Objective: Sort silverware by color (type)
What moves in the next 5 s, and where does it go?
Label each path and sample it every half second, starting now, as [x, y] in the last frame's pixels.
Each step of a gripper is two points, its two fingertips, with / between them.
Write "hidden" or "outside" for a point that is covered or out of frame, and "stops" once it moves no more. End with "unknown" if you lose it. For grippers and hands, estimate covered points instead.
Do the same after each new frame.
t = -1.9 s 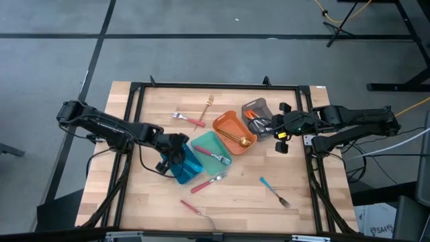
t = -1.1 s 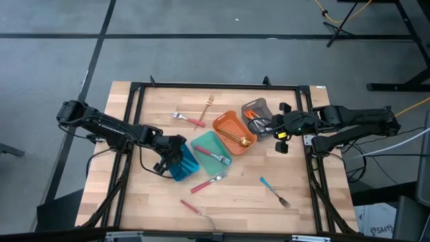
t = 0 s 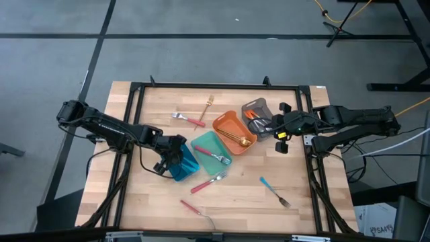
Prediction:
blue-handled fork: [275, 192] [275, 192] [275, 192] [275, 192] [275, 192] [275, 192] [275, 192] [274, 193] [273, 195] [272, 195] [262, 188]
robot's left gripper: [182, 161]/[181, 163] [188, 160]/[187, 162] [198, 154]/[197, 156] stops
robot's right gripper: [264, 131]/[265, 127] [264, 132]/[265, 128] [261, 139]/[262, 135] [260, 163]/[260, 159] [266, 185]/[267, 182] [271, 195]/[272, 192] [275, 193]/[277, 189] [274, 195]/[276, 192] [274, 194]/[275, 192] [274, 192]/[274, 192] [264, 189]/[264, 189]

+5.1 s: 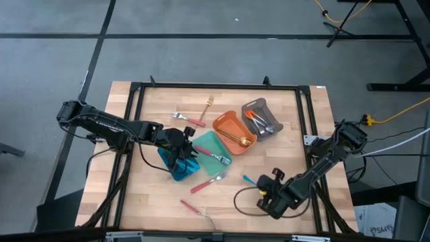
blue-handled fork: [259, 187] [250, 170] [242, 145] [234, 132] [226, 132] [218, 131] [215, 132] [212, 134] stops
robot's left gripper: [198, 154]/[197, 156] [199, 154]/[198, 156] [205, 151]/[205, 154] [211, 135]/[211, 138] [214, 131]/[214, 134] stops
robot's right gripper: [260, 187]/[260, 187] [247, 173]/[247, 173] [241, 140]/[241, 140] [233, 129]/[233, 129] [222, 129]/[222, 129] [216, 132]/[216, 132] stops

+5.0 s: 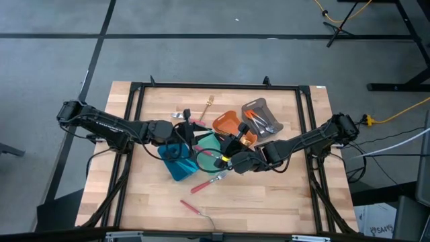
blue-handled fork: [210, 134] [210, 135] [210, 136] [210, 136] [209, 136] [201, 136] [191, 136] [182, 138] [183, 149] [185, 158] [185, 159]
robot's left gripper: [212, 130]/[213, 133] [213, 132]/[213, 134] [214, 134]/[214, 137] [214, 136]/[214, 136] [214, 136]/[214, 136] [212, 135]/[212, 135] [193, 136]/[193, 136] [180, 137]/[180, 137] [183, 151]/[183, 151] [182, 160]/[182, 160] [182, 161]/[182, 161]
robot's right gripper: [216, 133]/[216, 133] [216, 134]/[216, 134] [216, 134]/[216, 134] [215, 135]/[215, 135] [214, 137]/[214, 137] [217, 141]/[219, 136] [237, 144]/[239, 138] [252, 144]/[253, 138] [260, 143]/[261, 138] [259, 143]/[261, 138] [259, 147]/[260, 142]

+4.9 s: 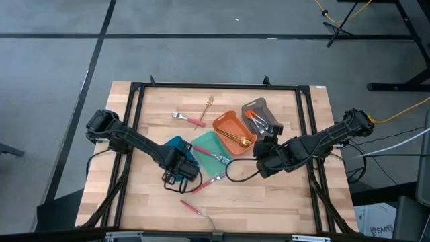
robot's left gripper: [182, 161]/[182, 161] [182, 161]/[181, 162] [184, 161]/[182, 164] [187, 163]/[186, 166] [200, 175]/[200, 179] [204, 197]/[204, 202] [202, 208]/[201, 212] [202, 211]/[201, 214] stops

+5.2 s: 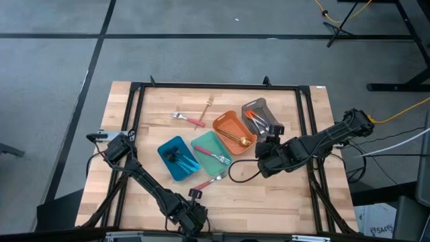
robot's left gripper: [199, 212]/[198, 216] [200, 213]/[199, 215] [200, 214]/[200, 215] [213, 194]/[213, 196] [223, 160]/[222, 161] [209, 145]/[208, 147] [210, 151]/[209, 152] [208, 151]/[207, 153] [211, 152]/[210, 154] [212, 150]/[209, 155] [216, 144]/[213, 149]
robot's right gripper: [263, 147]/[264, 142] [263, 147]/[264, 142] [268, 147]/[268, 141] [278, 149]/[279, 144] [268, 164]/[268, 160] stops

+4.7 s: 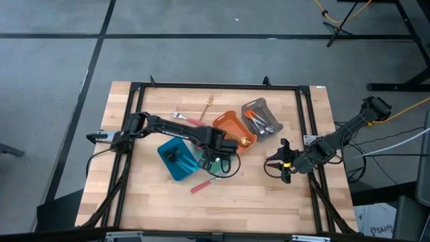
pink-handled fork: [189, 120] [189, 120] [189, 120] [189, 120] [189, 120] [189, 119] [189, 117] [189, 116] [189, 111] [190, 102] [198, 110]
robot's left gripper: [215, 149]/[213, 155] [213, 136]/[211, 141] [204, 116]/[203, 121] [196, 113]/[195, 118] [185, 117]/[185, 121] [187, 116]/[186, 121] [188, 115]/[187, 119] [187, 117]/[187, 118] [185, 114]/[185, 114] [186, 105]/[186, 105] [195, 116]/[195, 116]

